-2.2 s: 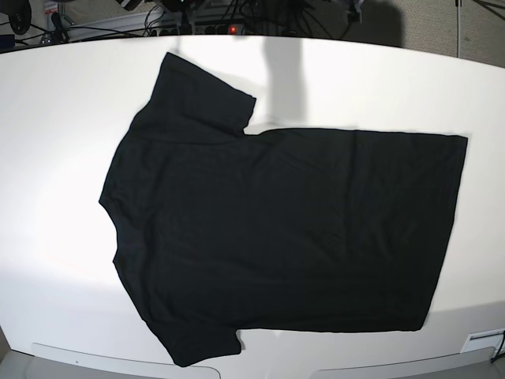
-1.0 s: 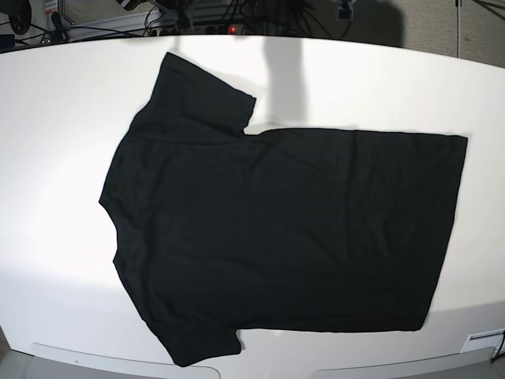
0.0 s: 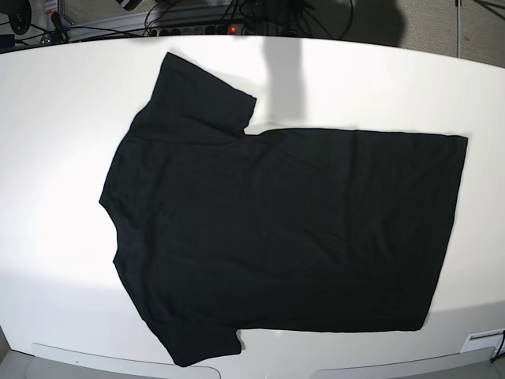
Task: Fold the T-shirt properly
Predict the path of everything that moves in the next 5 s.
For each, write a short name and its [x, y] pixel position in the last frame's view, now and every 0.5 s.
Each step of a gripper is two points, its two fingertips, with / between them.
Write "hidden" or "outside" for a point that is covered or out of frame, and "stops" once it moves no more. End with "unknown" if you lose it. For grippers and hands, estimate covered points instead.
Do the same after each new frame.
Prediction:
black T-shirt: [267, 220] [267, 220] [267, 220] [267, 220] [267, 220] [267, 220] [267, 220] [267, 220] [267, 221] [273, 216] [279, 203]
robot's left gripper: outside [419, 20]/[407, 7] [424, 84]/[415, 69] [433, 115]/[423, 95] [433, 115]/[424, 96] [434, 116]/[424, 97] [435, 116]/[425, 97] [448, 136]/[439, 117] [436, 146]/[429, 128] [442, 133]/[442, 133] [441, 96]/[440, 95]
robot's right gripper: outside outside/[109, 6] [105, 55]/[88, 70] [131, 56]/[115, 85] [155, 66]/[148, 92] [169, 82]/[164, 107] [161, 90]/[161, 92] [163, 91]/[163, 92] [169, 90]/[169, 91] [167, 90]/[167, 91] [166, 68]/[166, 69]

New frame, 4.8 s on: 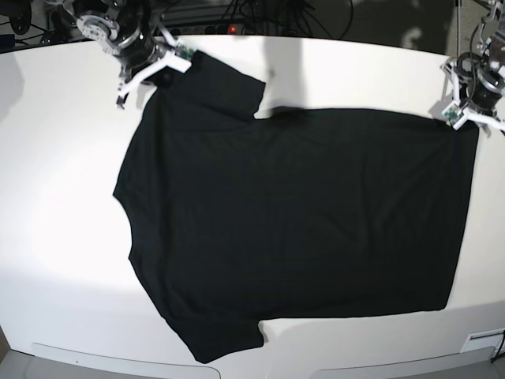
black T-shirt: [282, 208] [275, 196] [273, 208] [281, 225] [283, 233] [283, 235] [284, 238] [285, 238] [287, 231] [284, 200] [258, 161]
robot's left gripper: [442, 109]/[442, 108] [442, 115]/[441, 114] [457, 162]/[456, 162] [454, 180]/[453, 180] [448, 199]/[447, 199] [454, 208]/[453, 207] [467, 208]/[454, 203] [431, 209]/[430, 209] [428, 187]/[428, 187] [409, 137]/[409, 137] [393, 90]/[393, 90]
robot's right gripper: [169, 82]/[169, 83] [146, 77]/[145, 78] [142, 139]/[142, 140] [178, 179]/[177, 180] [184, 220]/[183, 220] [181, 222]/[180, 223] [169, 256]/[152, 265] [164, 226]/[163, 226] [164, 189]/[164, 189] [143, 139]/[142, 139] [102, 102]/[102, 102]

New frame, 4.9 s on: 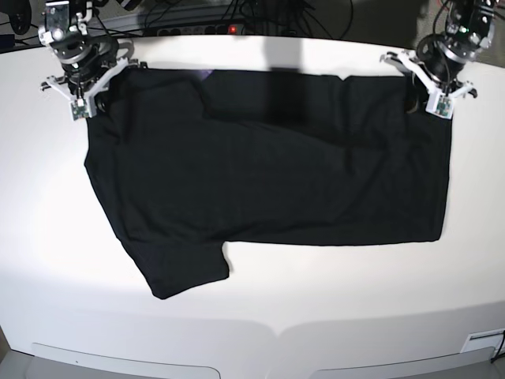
black T-shirt: [259, 164] [254, 150] [252, 144] stops
robot's left gripper: [392, 95]/[392, 95] [389, 88]/[389, 88] [434, 164]/[426, 160] [443, 216]/[432, 213] [434, 214]/[425, 213] [416, 210]/[411, 209] [408, 213]/[408, 213] stops
robot's right gripper: [107, 107]/[107, 108] [91, 105]/[90, 105] [68, 145]/[67, 145] [91, 162]/[76, 167] [91, 165]/[76, 169] [90, 184]/[75, 188] [134, 241]/[121, 245] [128, 266]/[116, 269] [140, 265]/[127, 268] [140, 253]/[126, 256] [135, 247]/[134, 248]

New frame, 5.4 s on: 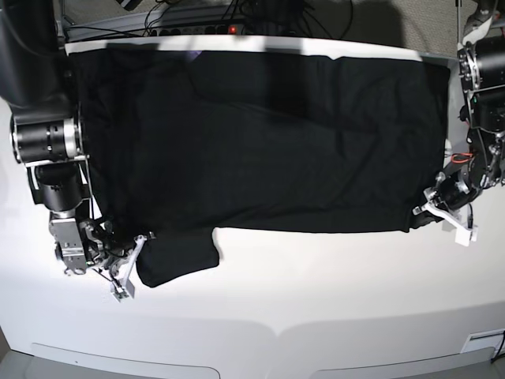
black T-shirt: [251, 145] [252, 146] [254, 141] [258, 116] [256, 105] [260, 103] [260, 103] [260, 103] [270, 107] [325, 113] [298, 113]
robot's left gripper: [406, 219]/[405, 219] [407, 218]/[407, 218] [418, 203]/[417, 203] [445, 167]/[444, 167] [447, 137]/[447, 136] [460, 124]/[443, 117] [467, 120]/[452, 115] [445, 103]/[434, 101] [453, 119]/[451, 119] [494, 128]/[492, 128] [409, 127]/[407, 127]
robot's right gripper: [139, 256]/[138, 256] [155, 256]/[154, 257] [129, 215]/[128, 215] [106, 154]/[105, 155] [99, 122]/[98, 123] [105, 113]/[91, 119] [105, 129]/[90, 135] [101, 150]/[87, 155] [124, 145]/[110, 151] [203, 115]/[189, 124] [202, 132]/[187, 141]

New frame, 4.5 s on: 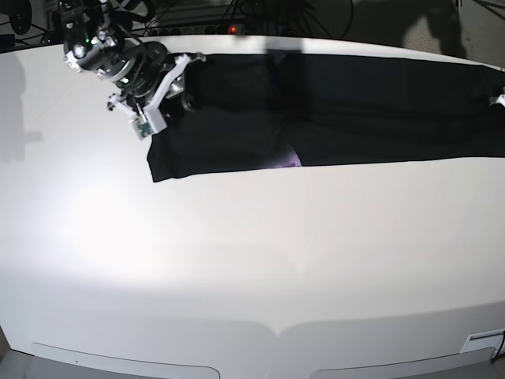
black T-shirt: [325, 113] [298, 113] [276, 113] [274, 113] [274, 113] [274, 113] [275, 113] [280, 115] [284, 122] [289, 128] [299, 132]
robot's left gripper: [494, 128]/[492, 128] [409, 127]/[407, 127] [335, 120]/[333, 119] [316, 130]/[298, 121] [367, 148]/[349, 139] [374, 143]/[356, 135] [374, 142]/[356, 134] [374, 142]/[356, 134] [383, 136]/[365, 127] [398, 124]/[380, 117] [390, 122]/[373, 115]
robot's right gripper: [203, 115]/[189, 124] [202, 132]/[187, 141] [201, 137]/[186, 147] [201, 137]/[186, 147] [161, 139]/[147, 145] [139, 133]/[128, 135] [167, 128]/[151, 132] [192, 116]/[187, 118] [154, 139]/[153, 140] [186, 149]/[185, 150] [327, 159]/[326, 160]

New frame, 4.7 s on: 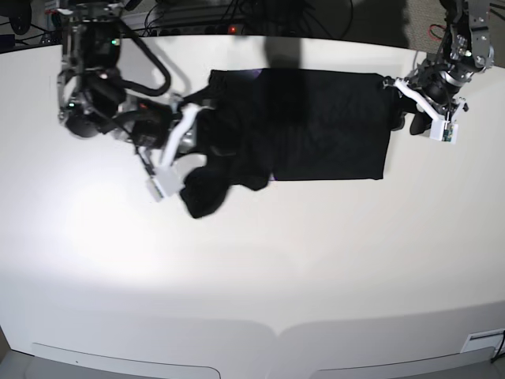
black T-shirt: [290, 131] [304, 132] [318, 133] [332, 134] [331, 134] [326, 130] [324, 129] [318, 117] [322, 118] [315, 124] [309, 130]
robot's left gripper: [396, 123]/[378, 116] [390, 122]/[372, 115] [384, 120]/[368, 112] [401, 122]/[384, 114] [419, 149]/[409, 145] [381, 109]/[375, 108] [381, 114]/[376, 114] [372, 166]/[367, 165] [381, 166]/[376, 164] [379, 97]/[373, 95] [361, 136]/[356, 135]
robot's right gripper: [234, 155]/[233, 157] [366, 152]/[364, 154] [402, 141]/[390, 152] [418, 163]/[404, 181] [315, 228]/[314, 228] [314, 191]/[313, 192] [294, 174]/[293, 174] [286, 113]/[285, 114] [292, 136]/[291, 136] [289, 150]/[288, 151] [286, 144]/[285, 145]

